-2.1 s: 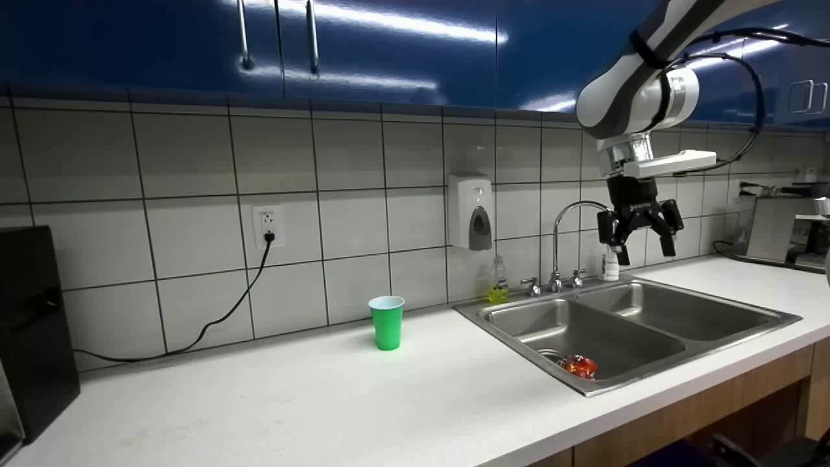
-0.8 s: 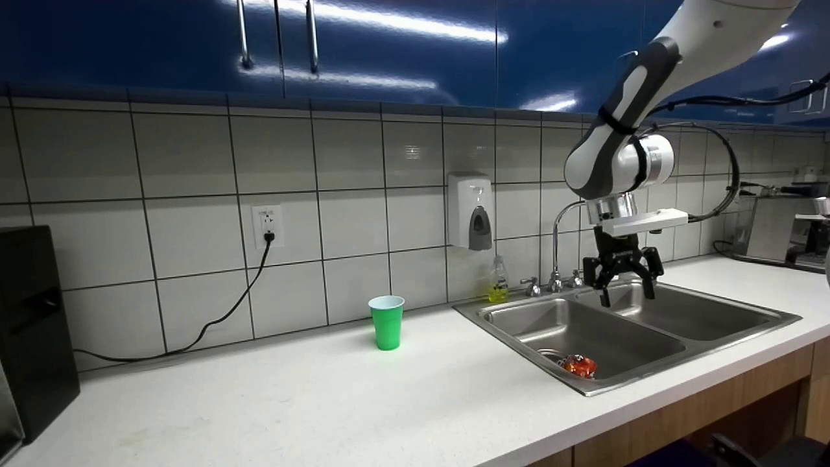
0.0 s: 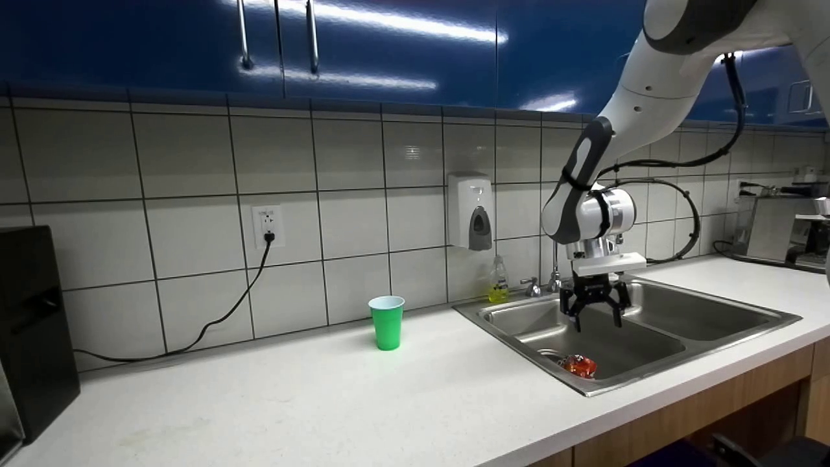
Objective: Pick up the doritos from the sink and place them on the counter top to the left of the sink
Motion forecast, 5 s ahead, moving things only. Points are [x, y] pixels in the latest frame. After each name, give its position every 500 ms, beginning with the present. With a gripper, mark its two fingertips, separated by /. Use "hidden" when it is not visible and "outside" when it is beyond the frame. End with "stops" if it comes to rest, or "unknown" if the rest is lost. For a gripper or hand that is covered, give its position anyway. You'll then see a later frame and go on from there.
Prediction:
red Doritos chip bag: [576, 370] [576, 370] [576, 370] [576, 370] [576, 370] [576, 370] [576, 370] [576, 372] [572, 361] [567, 347] [563, 333]
gripper: [617, 326]/[581, 331] [601, 337]/[567, 342] [590, 351]/[555, 356] [586, 357]/[552, 361] [586, 358]/[552, 360] [587, 363]/[551, 363] [584, 365]/[553, 363] [574, 369]/[563, 368] [569, 370]/[569, 370] [566, 360]/[565, 360] [562, 328]/[562, 328]

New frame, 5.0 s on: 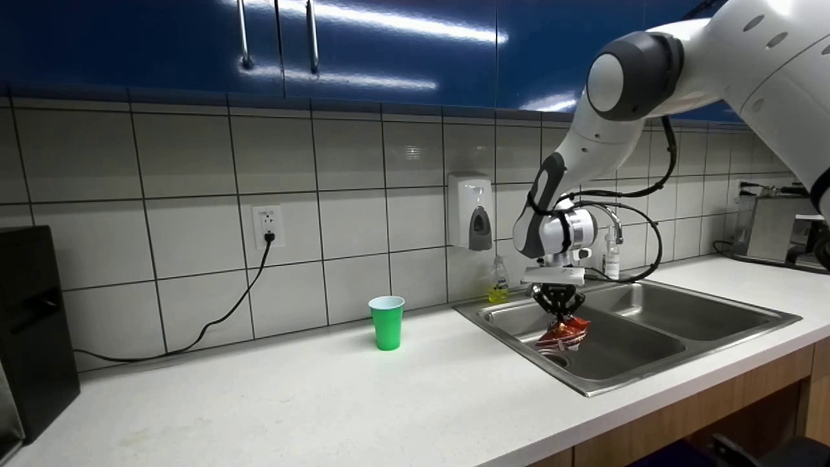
red Doritos chip bag: [563, 333] [571, 307] [574, 296] [569, 310] [552, 326] [528, 349] [516, 365] [512, 375] stops
gripper: [562, 328]/[562, 328] [569, 289]/[569, 289] [573, 287]/[573, 287] [573, 302]/[573, 302] [552, 316]/[552, 316] [527, 336]/[526, 336] [514, 361]/[514, 361] [512, 371]/[505, 378] [513, 352]/[491, 370] [524, 335]/[498, 356] [551, 326]/[522, 345]

